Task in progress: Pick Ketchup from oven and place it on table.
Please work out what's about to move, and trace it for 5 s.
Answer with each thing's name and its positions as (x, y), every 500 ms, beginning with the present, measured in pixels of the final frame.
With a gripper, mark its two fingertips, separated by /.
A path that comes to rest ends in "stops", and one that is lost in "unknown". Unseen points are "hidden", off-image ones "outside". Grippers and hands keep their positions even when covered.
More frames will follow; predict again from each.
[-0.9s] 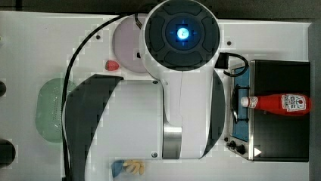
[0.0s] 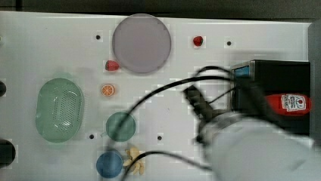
robot gripper: (216, 125)/(226, 146) (243, 112)/(249, 135) (270, 98)/(272, 125) (284, 92)/(284, 119) (282, 94)/(283, 118) (280, 95)/(281, 116) (282, 88)/(284, 109) (254, 81)/(261, 100) (216, 76)/(229, 91) (189, 82)/(204, 94) (172, 97)/(185, 108)

